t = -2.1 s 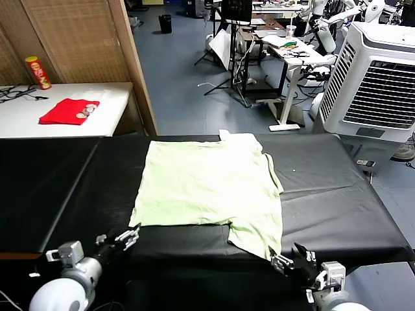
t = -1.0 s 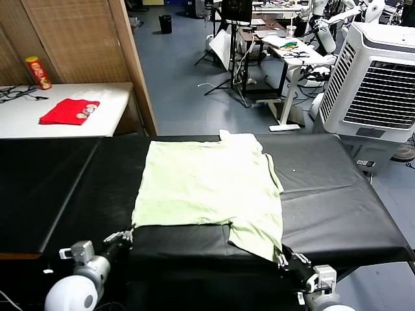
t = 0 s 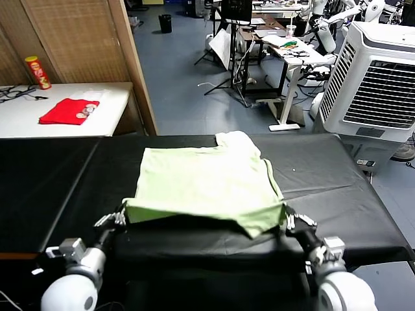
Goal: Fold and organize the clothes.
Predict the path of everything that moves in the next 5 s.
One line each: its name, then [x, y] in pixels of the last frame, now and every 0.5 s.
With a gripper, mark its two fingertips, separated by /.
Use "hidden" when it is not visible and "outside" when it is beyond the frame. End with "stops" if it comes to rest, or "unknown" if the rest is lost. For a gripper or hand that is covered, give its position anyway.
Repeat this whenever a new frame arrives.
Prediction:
light green shirt: [209, 183] [205, 178] [205, 177] [205, 177] [205, 177] [206, 186] [206, 201] [205, 206] stops
robot's left gripper: [126, 202]/[129, 201] [129, 199]/[131, 199] [127, 200]/[134, 200] [122, 213]/[145, 212] [133, 217]/[139, 217] [125, 218]/[127, 219] [120, 241]/[122, 242] [106, 240]/[133, 244] [116, 186]/[141, 186] [136, 166]/[156, 165] [141, 165]/[160, 164]
robot's right gripper: [283, 194]/[281, 194] [274, 177]/[272, 177] [274, 177]/[264, 179] [281, 199]/[261, 204] [274, 204]/[272, 205] [281, 218]/[279, 219] [284, 243]/[281, 244] [299, 223]/[273, 229] [292, 163]/[268, 167] [270, 148]/[251, 150] [263, 154]/[244, 155]

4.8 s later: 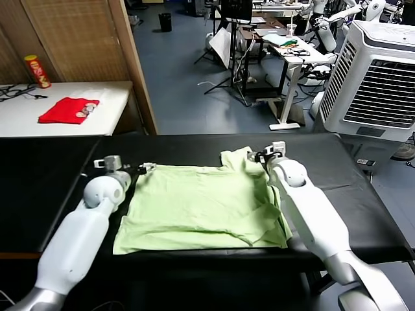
light green shirt: [205, 206] [205, 206] [205, 206] [204, 208] [203, 215] [202, 221] [202, 222] [202, 222] [202, 222] [197, 220] [194, 220]
robot's left gripper: [139, 164]/[158, 163] [145, 167]/[157, 166] [148, 167]/[149, 167] [137, 165]/[139, 165] [131, 183]/[133, 183] [126, 203]/[129, 203] [124, 218]/[130, 219] [118, 206]/[143, 206] [126, 206]/[145, 204] [131, 203]/[133, 203] [123, 199]/[130, 199]
robot's right gripper: [266, 151]/[247, 153] [258, 156]/[246, 157] [253, 151]/[251, 151] [263, 161]/[262, 161] [272, 187]/[270, 187] [275, 204]/[273, 205] [279, 210]/[270, 212] [286, 187]/[263, 190] [275, 184]/[256, 187] [266, 187]/[263, 187] [267, 188]/[256, 189]

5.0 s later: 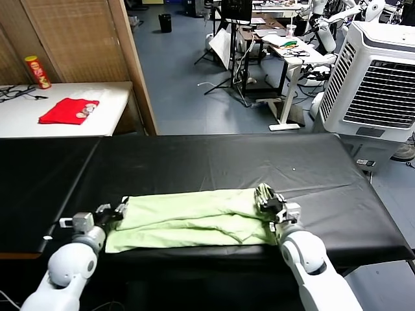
light green shirt: [194, 220] [194, 220] [178, 218] [161, 217] [152, 216] [169, 215] [183, 214] [183, 214] [183, 214] [183, 214] [171, 213]
robot's left gripper: [123, 199]/[130, 199] [112, 213]/[135, 210] [120, 226]/[133, 223] [106, 215]/[109, 215] [88, 206]/[91, 206] [165, 206]/[167, 206] [199, 202]/[201, 202] [202, 200]/[216, 197] [150, 200]/[172, 196] [135, 211]/[153, 202] [146, 216]/[154, 209]
robot's right gripper: [267, 188]/[256, 189] [278, 187]/[255, 190] [277, 186]/[254, 189] [278, 185]/[254, 188] [278, 189]/[254, 192] [281, 192]/[257, 194] [280, 193]/[256, 195] [262, 189]/[239, 194] [236, 196]/[214, 206] [242, 185]/[219, 192] [246, 182]/[222, 188]

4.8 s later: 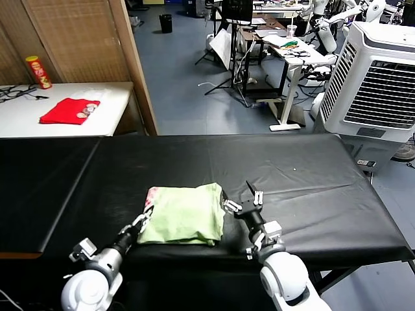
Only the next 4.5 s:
light green shirt: [183, 214] [154, 211] [118, 204] [90, 198] [126, 205] [143, 210] [143, 210] [154, 208] [173, 206] [189, 204]
robot's left gripper: [141, 217]/[156, 206] [148, 213]/[149, 212] [95, 199]/[97, 198] [63, 175]/[66, 176] [152, 199]/[155, 199] [184, 199]/[208, 205] [162, 195]/[189, 200] [156, 199]/[183, 203] [146, 200]/[174, 202] [131, 210]/[159, 213]
robot's right gripper: [246, 183]/[222, 189] [246, 183]/[222, 188] [256, 185]/[231, 190] [253, 187]/[228, 193] [256, 191]/[230, 197] [240, 203]/[217, 210] [194, 218]/[173, 222] [184, 215]/[182, 216] [240, 191]/[231, 196] [278, 198]/[252, 205]

